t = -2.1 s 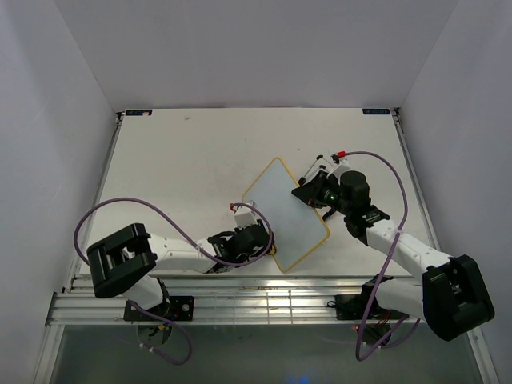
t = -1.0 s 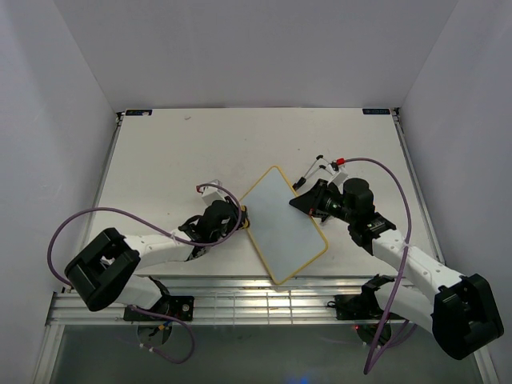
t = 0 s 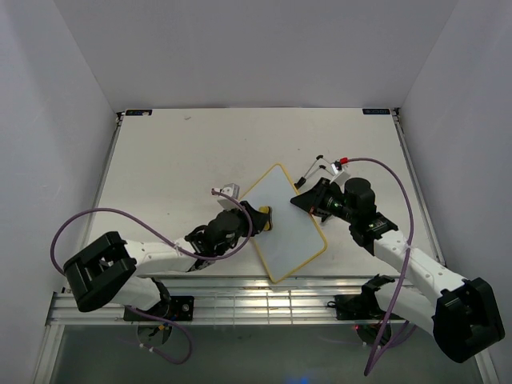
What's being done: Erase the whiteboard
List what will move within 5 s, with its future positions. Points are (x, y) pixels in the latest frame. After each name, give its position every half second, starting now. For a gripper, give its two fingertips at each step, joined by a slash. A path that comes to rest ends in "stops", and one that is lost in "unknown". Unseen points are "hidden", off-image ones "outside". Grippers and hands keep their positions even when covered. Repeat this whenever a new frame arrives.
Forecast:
yellow-framed whiteboard: (281, 223) (279, 218) (281, 213) (293, 201) (312, 184) (328, 185) (335, 174) stops
yellow bone-shaped eraser: (266, 218) (240, 211) (231, 211) (225, 216) (220, 225) stops
robot's left gripper: (262, 215)/(268, 215) (235, 209)/(241, 207) (223, 215)/(230, 212) (217, 216)/(224, 213) (216, 223)/(223, 221) (206, 221)/(231, 216) (204, 209)/(231, 211) (205, 218)/(230, 223) stops
robot's right gripper: (291, 198)/(292, 199) (292, 193)/(292, 193) (294, 191)/(295, 192) (298, 176)/(298, 176) (319, 159)/(320, 159) (334, 162)/(335, 162) (339, 150)/(340, 149) (334, 148)/(335, 147) stops

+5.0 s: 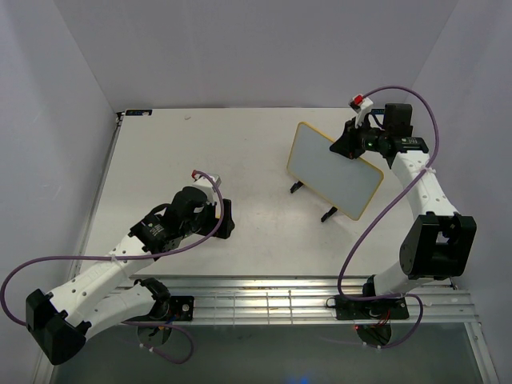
yellow-framed whiteboard: (333, 171) (328, 174) (328, 176) (334, 179) (336, 180) stops
robot's left gripper: (208, 218)/(233, 225) (208, 219)/(233, 225) (209, 218)/(234, 225) (209, 219)/(234, 225) (210, 219)/(234, 226) (210, 219)/(234, 226) (204, 217)/(229, 222) (158, 199)/(185, 192) (153, 172)/(182, 167) (141, 196)/(171, 192) (132, 206)/(163, 200)
robot's right gripper: (331, 147)/(332, 147) (329, 150)/(330, 149) (329, 155)/(332, 154) (337, 157)/(343, 155) (338, 164)/(349, 159) (337, 167)/(357, 160) (347, 162)/(370, 159) (356, 154)/(384, 155) (361, 190)/(391, 190) (369, 209)/(401, 207) (374, 217)/(407, 215)

